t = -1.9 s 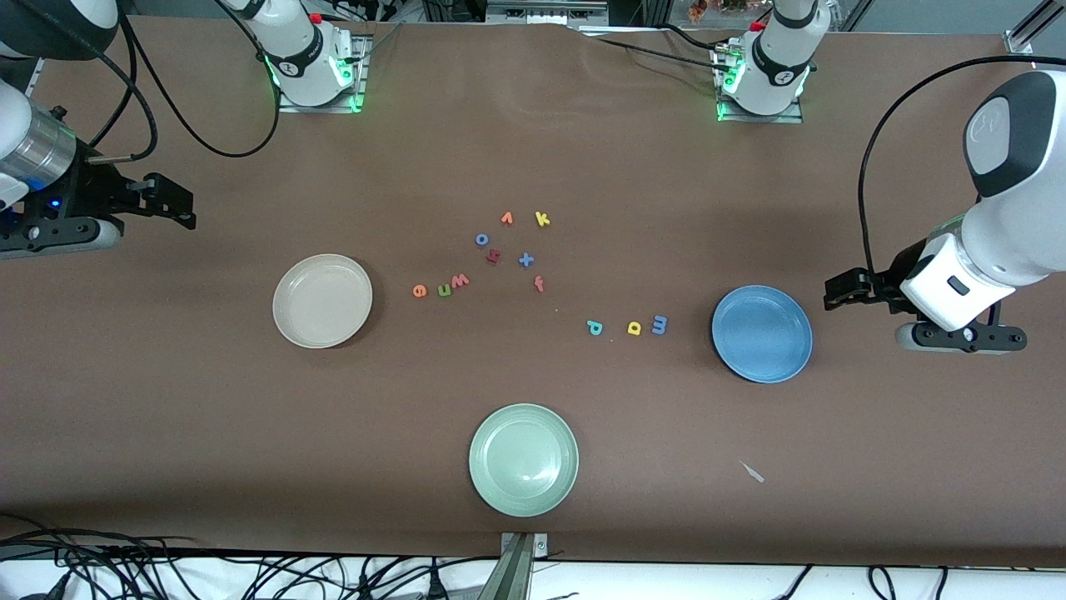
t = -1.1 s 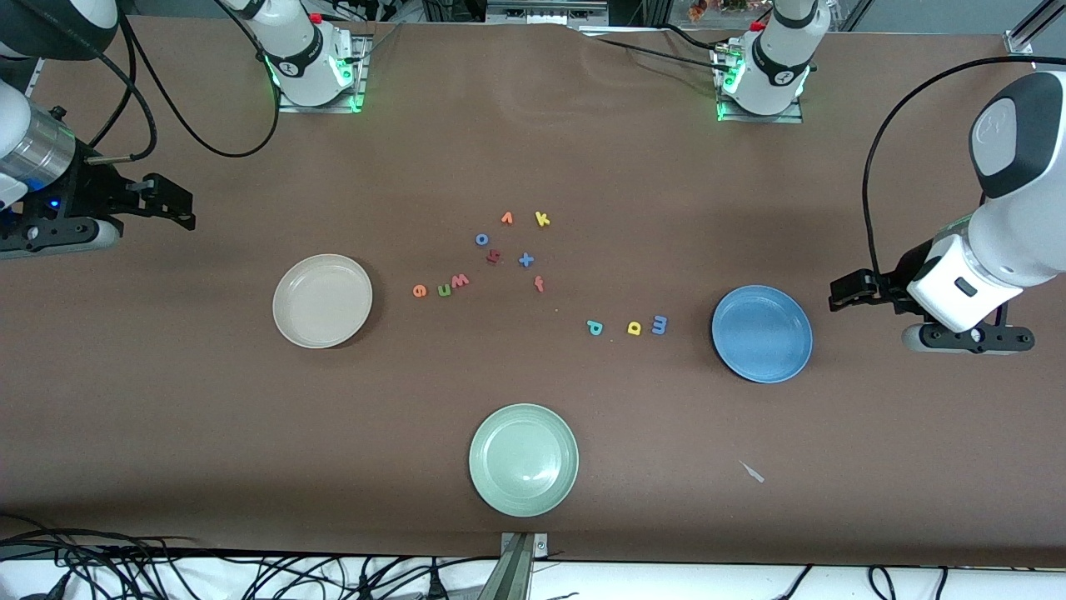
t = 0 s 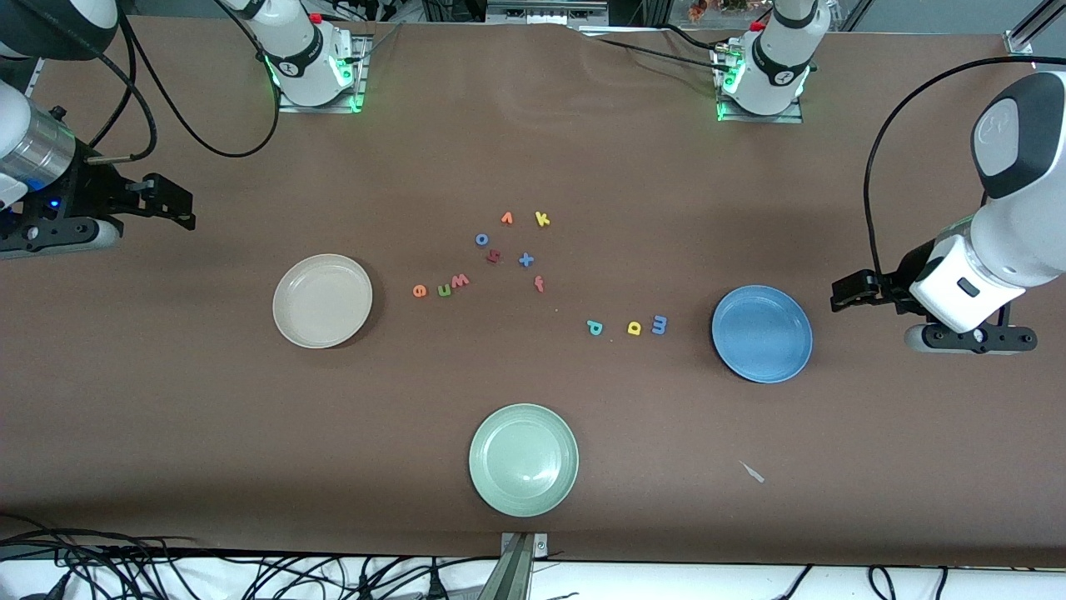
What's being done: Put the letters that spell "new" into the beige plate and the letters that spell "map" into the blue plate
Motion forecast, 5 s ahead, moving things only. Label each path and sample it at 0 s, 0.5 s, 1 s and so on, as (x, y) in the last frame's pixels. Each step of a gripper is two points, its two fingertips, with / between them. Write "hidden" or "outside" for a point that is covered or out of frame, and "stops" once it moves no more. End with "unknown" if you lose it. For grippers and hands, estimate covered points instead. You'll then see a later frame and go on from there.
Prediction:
robot's left gripper: (834, 304)/(896, 306) (834, 304)/(896, 306) (835, 304)/(896, 306) (835, 304)/(896, 306) (835, 304)/(896, 306) (835, 304)/(896, 306) (835, 304)/(896, 306) (835, 304)/(896, 306) (835, 304)/(896, 306) (833, 304)/(894, 306) (812, 304)/(873, 308)

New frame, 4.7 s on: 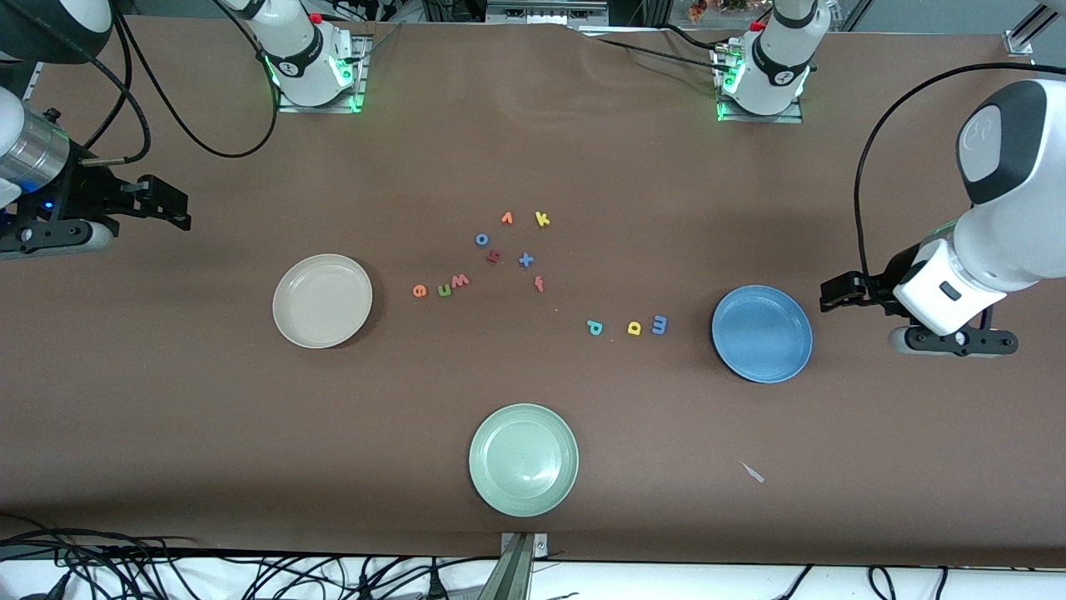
blue letter m: (658, 325) (658, 325) (658, 325) (658, 325) hidden hidden hidden hidden hidden hidden (738, 352)
robot's left gripper: (825, 304)/(885, 307) (784, 298)/(845, 305) (681, 301)/(734, 312) (649, 321)/(693, 331) (646, 312)/(681, 323) (647, 319)/(674, 327) (657, 324)/(669, 328) (715, 339)/(729, 344) (758, 342)/(773, 350) (718, 335)/(762, 353) (637, 330)/(683, 338)
robot's right gripper: (122, 230)/(186, 224) (122, 230)/(187, 224) (122, 230)/(186, 224) (121, 231)/(185, 225) (132, 239)/(195, 233) (212, 267)/(269, 257) (313, 309)/(365, 302) (369, 323)/(414, 320) (386, 312)/(429, 310) (391, 298)/(432, 296) (390, 294)/(429, 292)

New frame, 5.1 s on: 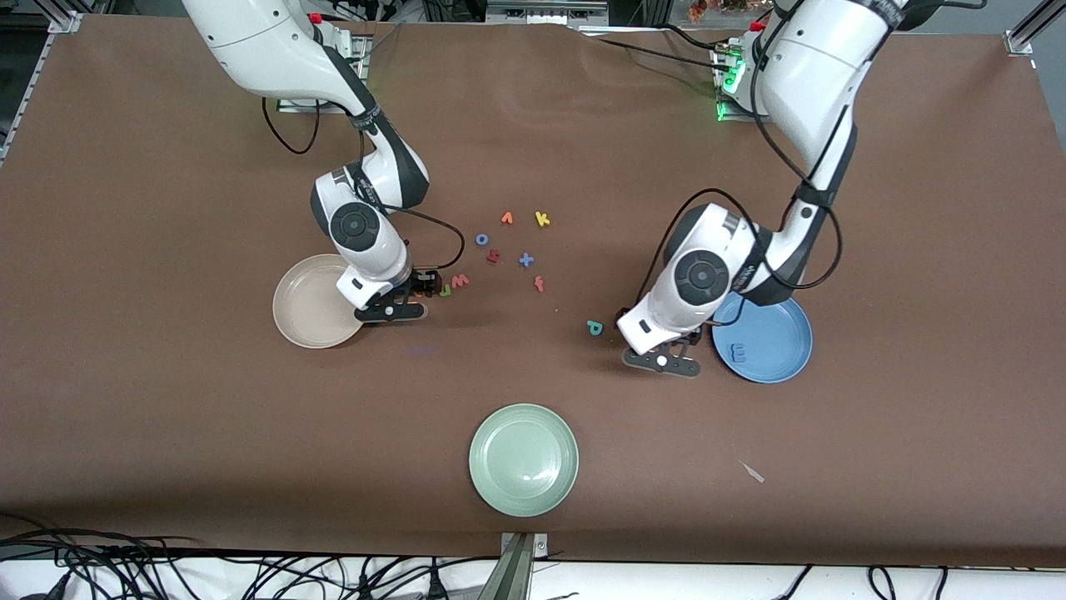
robot's left gripper: (631, 329)/(675, 338) (619, 325)/(656, 333) (630, 329)/(642, 332) (642, 337)/(655, 340) (711, 349)/(724, 353) (772, 348)/(785, 353) (759, 340)/(787, 354) (668, 323)/(714, 338) (602, 310)/(645, 321) (604, 315)/(648, 326) (590, 322)/(633, 333)
robot's right gripper: (392, 294)/(428, 292) (403, 294)/(422, 293) (404, 293)/(417, 292) (347, 297)/(361, 294) (308, 300)/(339, 294) (381, 285)/(412, 285) (427, 284)/(456, 287) (429, 286)/(458, 290) (431, 293)/(460, 296) (429, 295)/(457, 297) (437, 296)/(451, 297)

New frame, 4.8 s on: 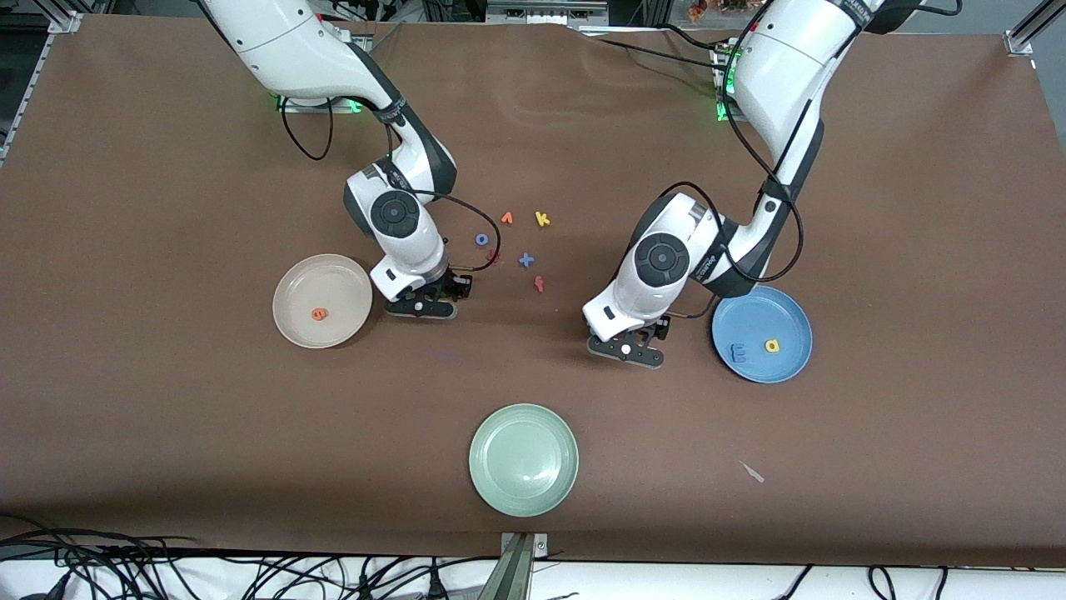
green letter n: (445, 290) hidden hidden hidden hidden (350, 285) stops
pink letter w: hidden (461, 282) (461, 282) (461, 282) (461, 282) (461, 282) (461, 282) hidden hidden hidden (327, 278)
robot's left gripper: (598, 322)/(642, 333) (581, 315)/(621, 327) (584, 318)/(621, 328) (581, 322)/(617, 333) (582, 323)/(618, 333) (583, 323)/(617, 333) (584, 324)/(615, 333) (582, 322)/(601, 327) (584, 321)/(599, 326) (629, 328)/(646, 333) (706, 330)/(723, 337)
robot's right gripper: (434, 295)/(454, 297) (432, 294)/(443, 295) (382, 298)/(394, 297) (323, 295)/(341, 292) (369, 285)/(400, 285) (437, 279)/(466, 282) (445, 280)/(472, 284) (450, 283)/(469, 285) (436, 287)/(453, 288) (325, 291)/(344, 288) (294, 272)/(326, 267)

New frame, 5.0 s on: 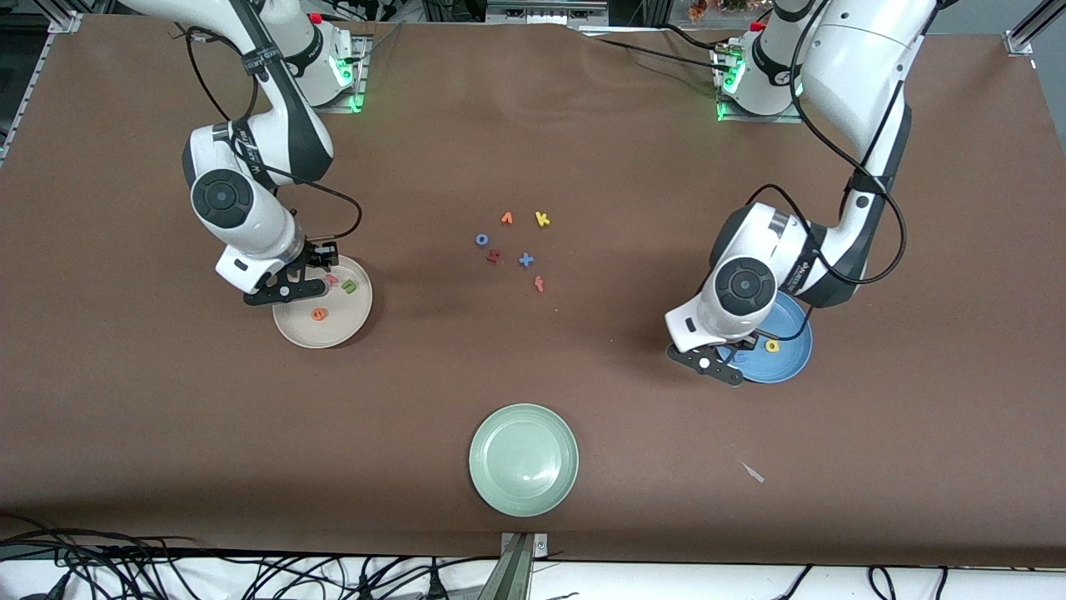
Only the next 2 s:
robot's left gripper: (705, 330)/(722, 337) (745, 321)/(765, 330) (762, 308)/(815, 327) (814, 284)/(882, 298) (879, 247)/(950, 253)
robot's right gripper: (295, 272)/(325, 267) (265, 273)/(316, 266) (192, 246)/(255, 238) (168, 236)/(233, 226) (166, 237)/(232, 227)

